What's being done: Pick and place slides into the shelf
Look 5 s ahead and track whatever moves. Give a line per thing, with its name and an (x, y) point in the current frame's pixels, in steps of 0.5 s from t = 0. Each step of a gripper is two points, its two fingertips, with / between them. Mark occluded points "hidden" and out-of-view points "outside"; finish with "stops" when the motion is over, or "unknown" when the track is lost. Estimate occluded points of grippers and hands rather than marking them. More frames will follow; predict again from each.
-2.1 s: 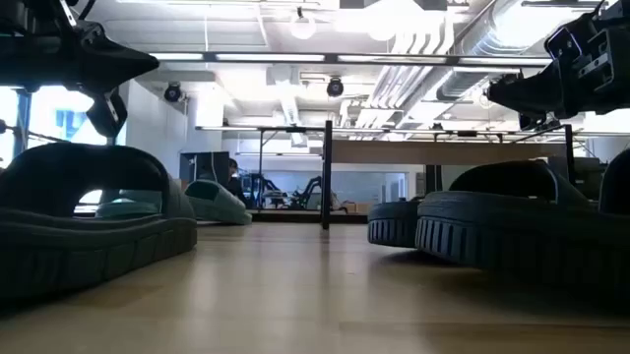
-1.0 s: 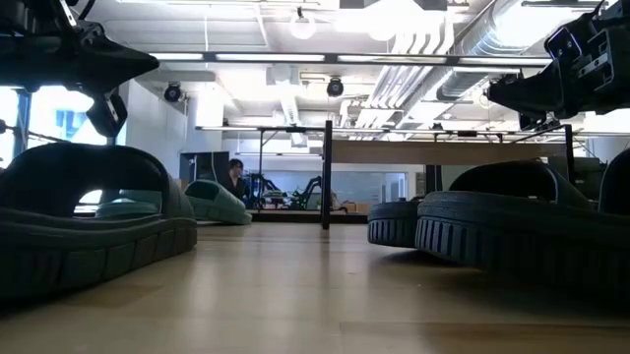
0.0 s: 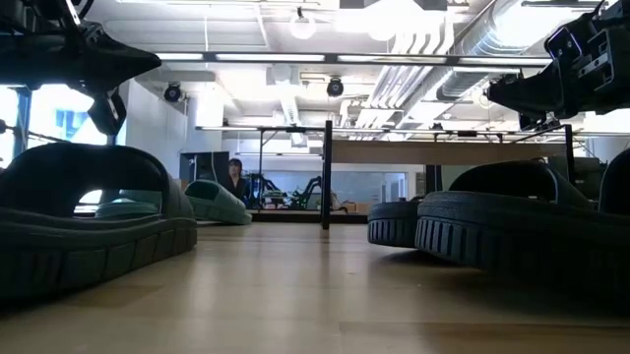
black slide sandal: (482, 210) (482, 210) (482, 210) (482, 210) (482, 210) (482, 210) (482, 211) (481, 211) (480, 211) (479, 206) (480, 148)
robot's left gripper: (163, 59)/(163, 59) outside outside outside (386, 103)/(386, 103) (452, 111)/(450, 114) (467, 142)/(459, 162) (487, 158)/(484, 179) (493, 171)/(494, 192) (494, 177)/(494, 179) (497, 116)/(497, 117)

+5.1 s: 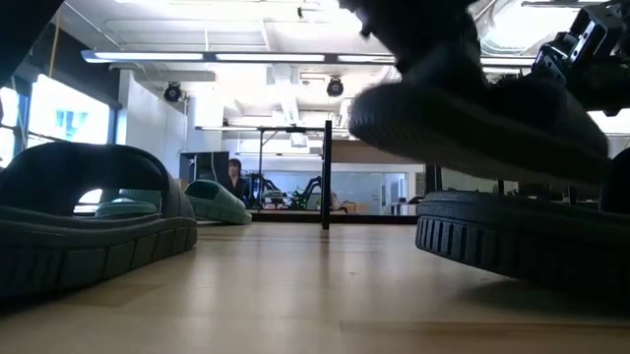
black slide sandal: (480, 134) (391, 83) (391, 27) (385, 52) (380, 92) (381, 114) (380, 116) (380, 118) (380, 121) stops
robot's left gripper: (491, 105)/(491, 105) (416, 72)/(416, 72) (389, 20)/(389, 21) (370, 41)/(370, 41) (370, 97)/(370, 97) (363, 110)/(363, 110) (365, 115)/(366, 116) (362, 115)/(368, 120) (357, 115)/(368, 123) (362, 109)/(374, 119) (362, 76)/(371, 83)
robot's right gripper: (492, 102)/(492, 102) (491, 77)/(491, 77) (494, 66)/(494, 66) (495, 64)/(495, 64) (495, 66)/(495, 66) stops

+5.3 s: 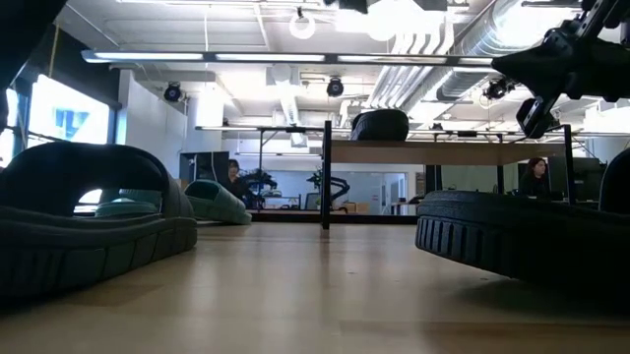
black slide sandal: (561, 236) (561, 236) (561, 236) (561, 236) (561, 236) (561, 236) (561, 236) (562, 237) (561, 233) (543, 191) (494, 125)
robot's left gripper: (370, 3)/outside outside (465, 38)/(456, 23) (610, 72)/(605, 73) (617, 139)/(612, 149) outside (597, 166)/(601, 174) outside outside outside (526, 115)/(526, 115)
robot's right gripper: (497, 70)/(497, 70) (501, 74)/(501, 74) (500, 96)/(500, 96) (493, 104)/(493, 104) (492, 105)/(492, 105) (492, 104)/(492, 105) (492, 104)/(492, 105) (492, 104)/(492, 104) (492, 104)/(492, 104) (492, 105)/(492, 105) (488, 101)/(488, 101)

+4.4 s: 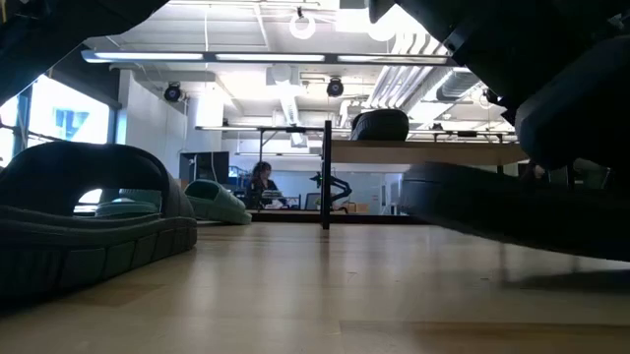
black slide sandal: (551, 205) (512, 138) (421, 73) (379, 4) (404, 12) (423, 76) (420, 84) (424, 79) (428, 75) (423, 73) (419, 74)
robot's left gripper: outside (549, 129)/(549, 129) (429, 74)/(429, 74) (381, 7)/(381, 7) (390, 12)/(390, 12) (408, 76)/(408, 76) (406, 77)/(406, 77) (414, 63)/(414, 63) (410, 64)/(410, 64) (404, 65)/(404, 65) (401, 65)/(401, 65)
robot's right gripper: (492, 104)/(492, 104) (489, 104)/(489, 104) (485, 73)/(485, 73) (491, 50)/(491, 50) (494, 40)/(494, 40) (496, 34)/(496, 34) (484, 76)/(483, 80) (476, 81)/(475, 112) (461, 71)/(458, 100) (427, 80)/(431, 106) (424, 73)/(426, 99)

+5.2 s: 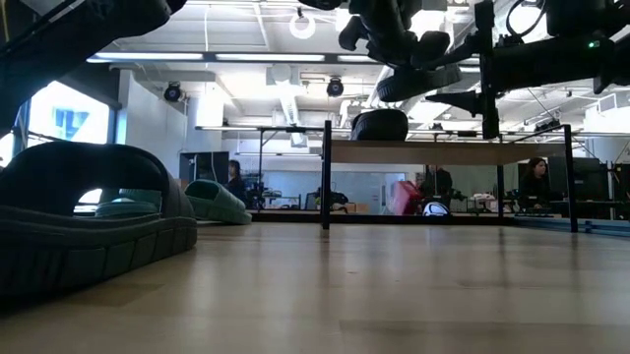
black slide sandal: (419, 74) (421, 73) (425, 73) (429, 67) (431, 61) (440, 36) (435, 75) (434, 108) (434, 113) (434, 119) (436, 122)
robot's left gripper: (401, 65)/(401, 65) (404, 65)/(404, 65) (408, 65)/(413, 65) (386, 46)/(402, 51) (367, 10)/(380, 9) (369, 16)/(375, 11) (366, 18)/(368, 13) (372, 7)/(372, 4) (382, 2)/outside (396, 27)/(396, 25) (395, 43)/(396, 41)
robot's right gripper: (423, 75)/(426, 101) (423, 78)/(425, 98) (425, 87)/(426, 93) (429, 79)/(430, 84) (431, 66)/(432, 71) (472, 27)/(474, 31) (466, 65)/(468, 69) (459, 98)/(461, 102) (458, 102)/(460, 106) (446, 115)/(455, 129) (459, 113)/(471, 127)

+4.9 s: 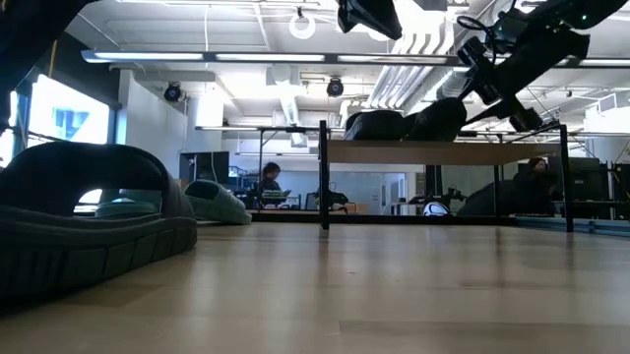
robot's left gripper: (398, 40)/(399, 37) (388, 54)/(389, 52) (349, 68)/(349, 66) (340, 69)/(340, 67) (320, 79)/(319, 77) (298, 91)/(298, 89) (295, 93)/(295, 92) (296, 92)/(296, 90) (304, 91)/(304, 90) (310, 94)/(310, 92) (297, 84)/(296, 83)
robot's right gripper: (453, 113)/(464, 128) (475, 89)/(488, 100) (467, 96)/(473, 96) (463, 75)/(467, 76) (415, 75)/(419, 71) (412, 108)/(415, 98) (427, 121)/(432, 111) (424, 134)/(426, 132) (428, 140)/(428, 140) (434, 117)/(435, 117) (434, 90)/(434, 90)

